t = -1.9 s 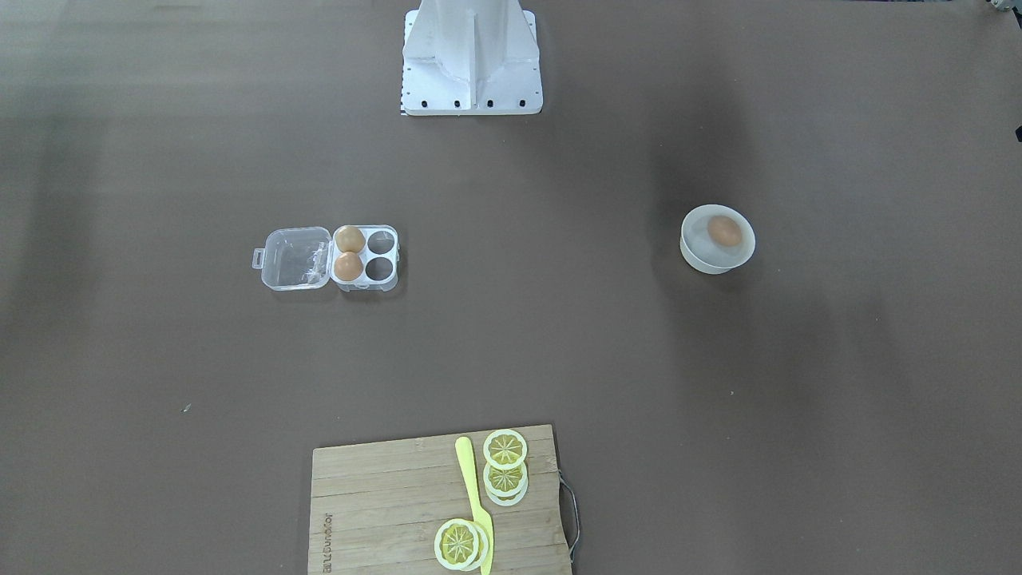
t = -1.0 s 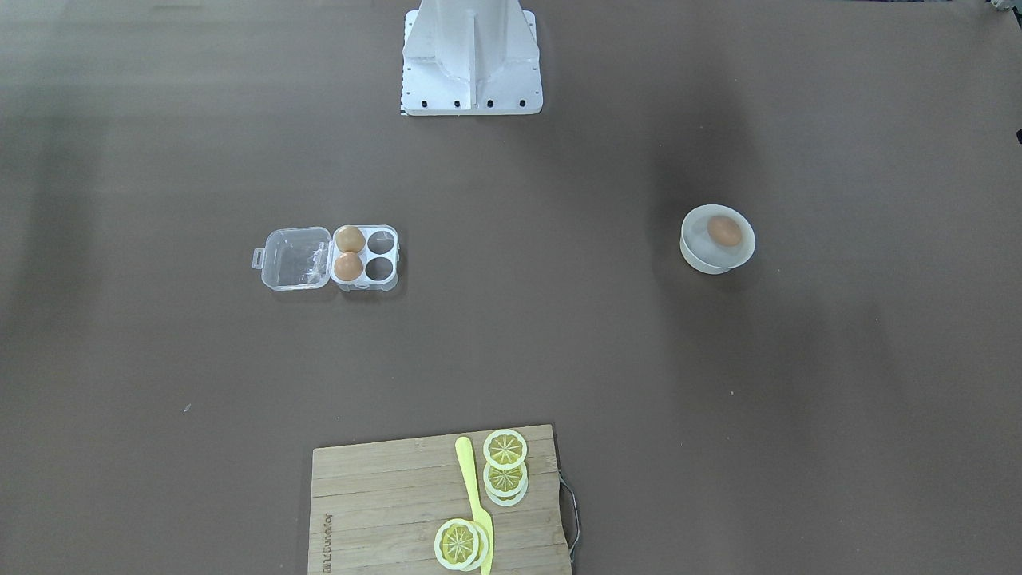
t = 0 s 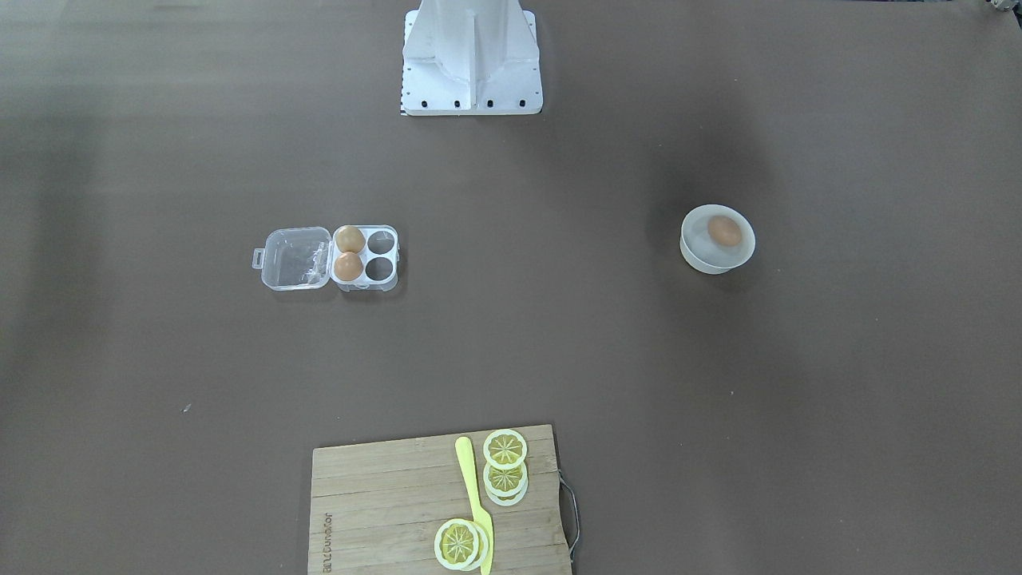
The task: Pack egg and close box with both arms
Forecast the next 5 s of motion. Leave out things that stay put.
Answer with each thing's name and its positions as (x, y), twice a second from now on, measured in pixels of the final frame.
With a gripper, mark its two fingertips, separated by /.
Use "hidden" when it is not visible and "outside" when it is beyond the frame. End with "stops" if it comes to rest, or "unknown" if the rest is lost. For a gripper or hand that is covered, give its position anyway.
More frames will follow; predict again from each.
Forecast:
robot's left gripper: outside outside outside outside/(965, 200) (931, 217)/(882, 205) (831, 205)/(784, 207) (783, 207)/(738, 212) (774, 212)/(728, 218) (761, 225)/(716, 232) (748, 232)/(703, 240) (738, 233)/(697, 240)
robot's right gripper: outside outside outside outside (18, 219)/outside (40, 224)/outside stops

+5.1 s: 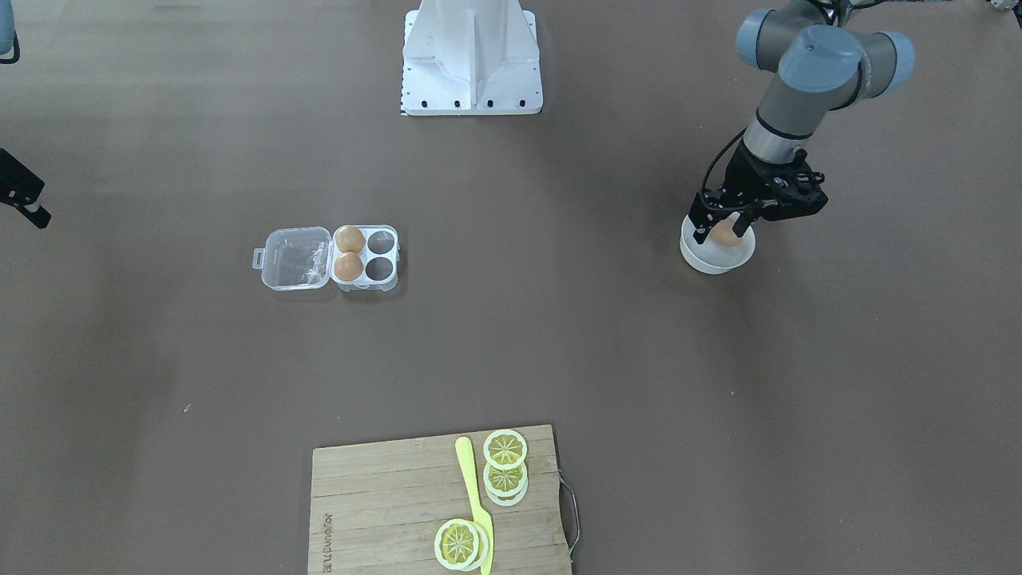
robot's left gripper: (736, 233)/(696, 240) (731, 231)/(699, 237) (737, 227)/(702, 234) (741, 226)/(706, 233) (738, 227)/(704, 234) (736, 227)/(702, 235) (734, 231)/(700, 239) (729, 236)/(696, 243) (725, 235)/(693, 241) (721, 233)/(688, 238) (714, 235)/(690, 237)

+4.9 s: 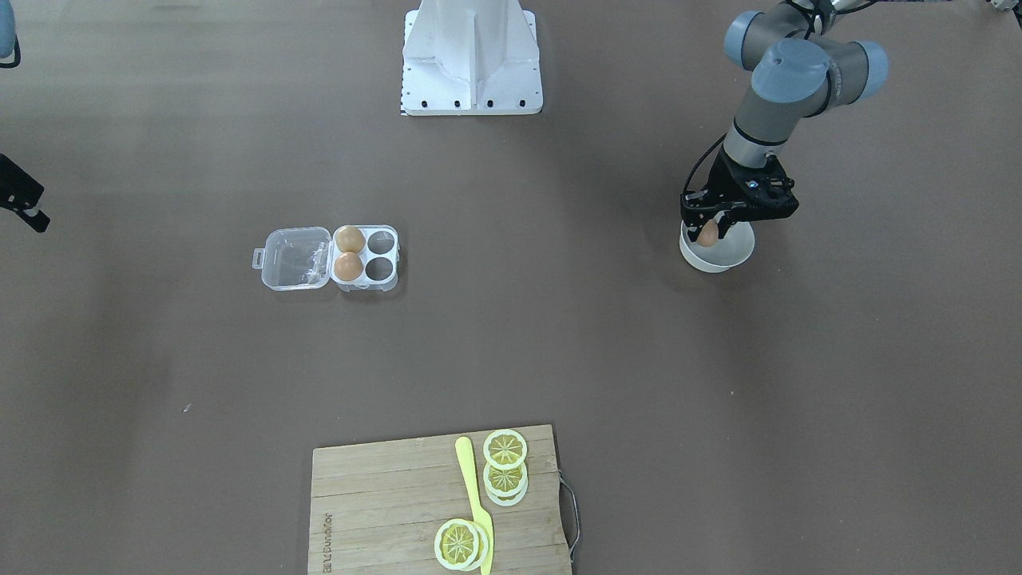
brown egg: (707, 232) (707, 229) (707, 226) (666, 223) (589, 218) (512, 213) (459, 213) (426, 218) (394, 223) (378, 227) (376, 229)
robot's left gripper: (715, 235)/(690, 237) (714, 235)/(690, 237) (714, 230)/(690, 231) (719, 229)/(693, 226) (640, 234)/(612, 224) (529, 237)/(503, 218) (454, 244)/(433, 219) (397, 240)/(381, 213) (378, 242)/(365, 217) (381, 248)/(368, 224) (373, 248)/(360, 224)
robot's right gripper: (43, 227)/outside (44, 227)/outside (45, 227)/outside (51, 227)/outside (53, 228)/outside (54, 228)/outside (58, 229)/outside (80, 224)/(24, 222) (125, 238)/(70, 231) (166, 258)/(107, 248) (179, 257)/(119, 248)

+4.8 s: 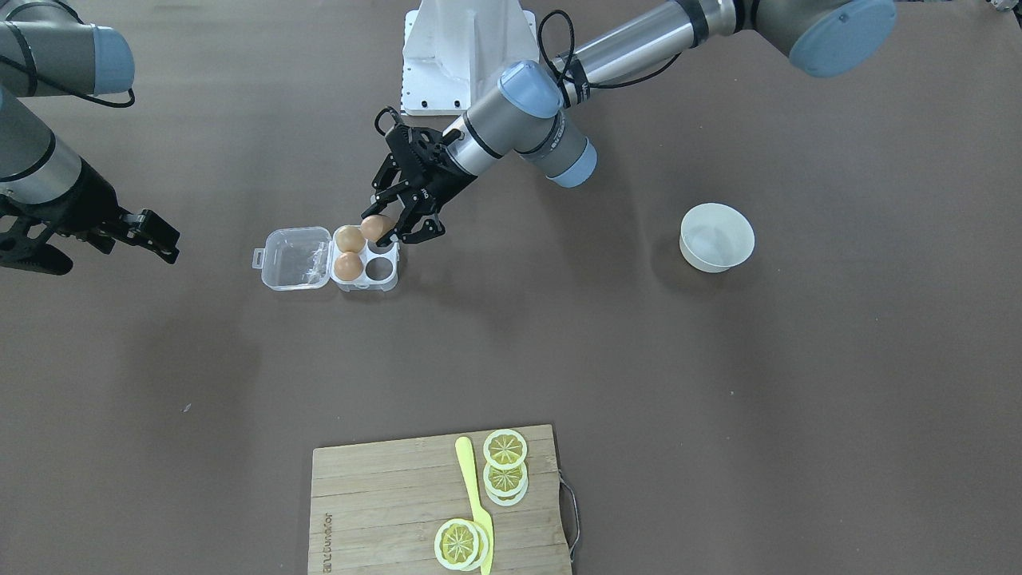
robot's left gripper: (378, 247)/(365, 223) (369, 252)/(356, 228) (373, 256)/(360, 232) (373, 250)/(360, 227) (370, 246)/(357, 222) (369, 246)/(352, 215) (377, 257)/(349, 210) (394, 274)/(359, 227) (409, 258)/(391, 245) (411, 249)/(411, 249) (411, 246)/(411, 246)
robot's right gripper: (174, 258)/(114, 249) (186, 257)/(126, 248) (192, 256)/(133, 248) (195, 256)/(136, 248) (195, 256)/(136, 248) (197, 256)/(138, 248) (201, 257)/(141, 250) (204, 257)/(144, 251) (206, 257)/(147, 250) (215, 268)/(160, 263) (219, 274)/(172, 272)

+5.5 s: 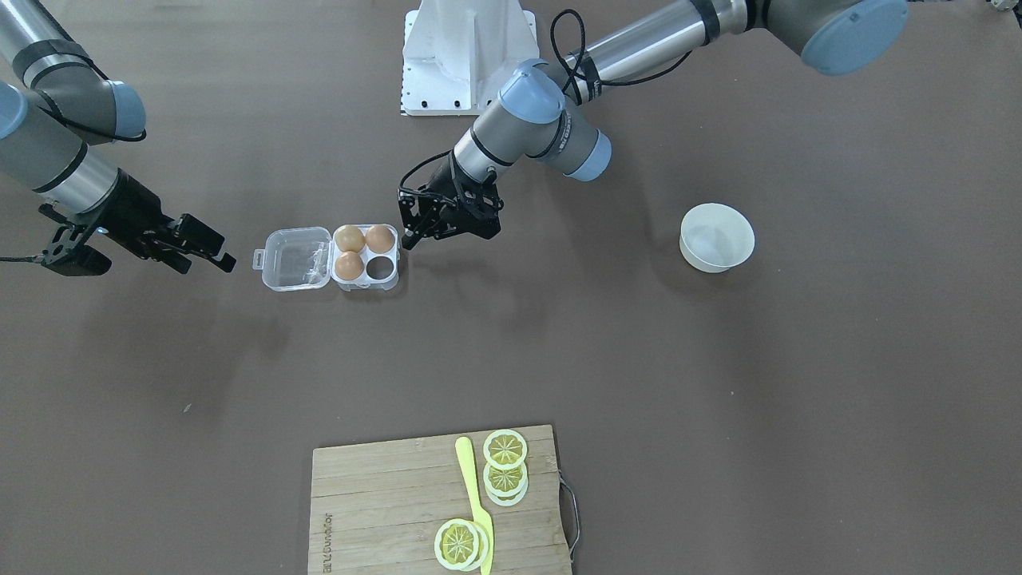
robot's right gripper: (232, 269)/(190, 269) (242, 265)/(204, 265) (254, 260)/(219, 261) (255, 261)/(233, 262) (263, 260)/(244, 261) (266, 259)/(249, 260) stops

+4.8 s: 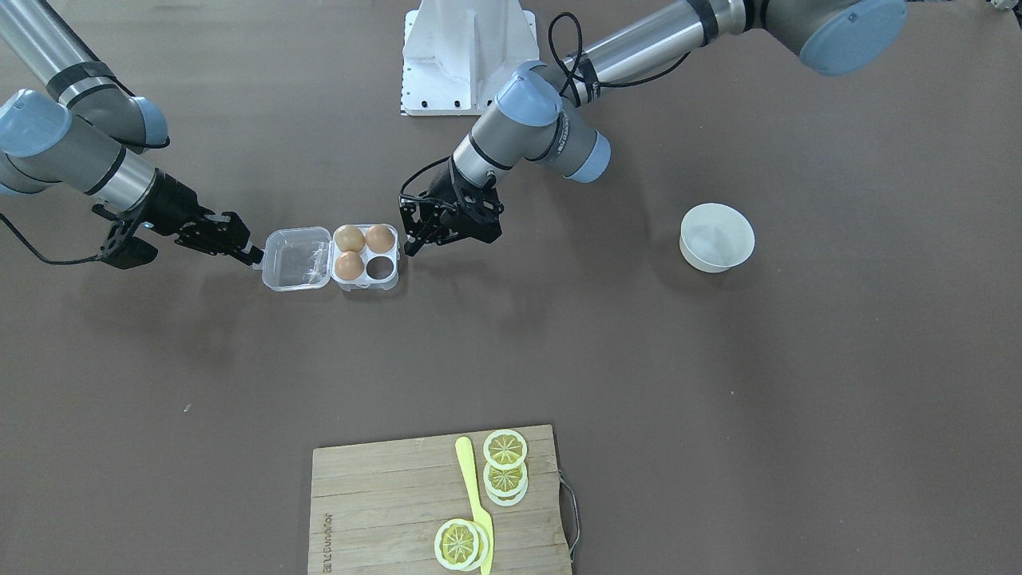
clear plastic egg box: (331, 259) (331, 259) (331, 260) (333, 259) (335, 257) (334, 255) (337, 253) (340, 251) (344, 249) (351, 249) (359, 249)
robot's right gripper: (262, 260)/(254, 262) (263, 260)/(258, 261) (262, 258)/(261, 258) (266, 252)/(266, 253) (271, 243)/(270, 244) (270, 235)/(270, 236) (273, 229)/(273, 230) (287, 218)/(286, 218) (311, 221)/(311, 221) (344, 223)/(343, 223) (377, 223)/(376, 224)

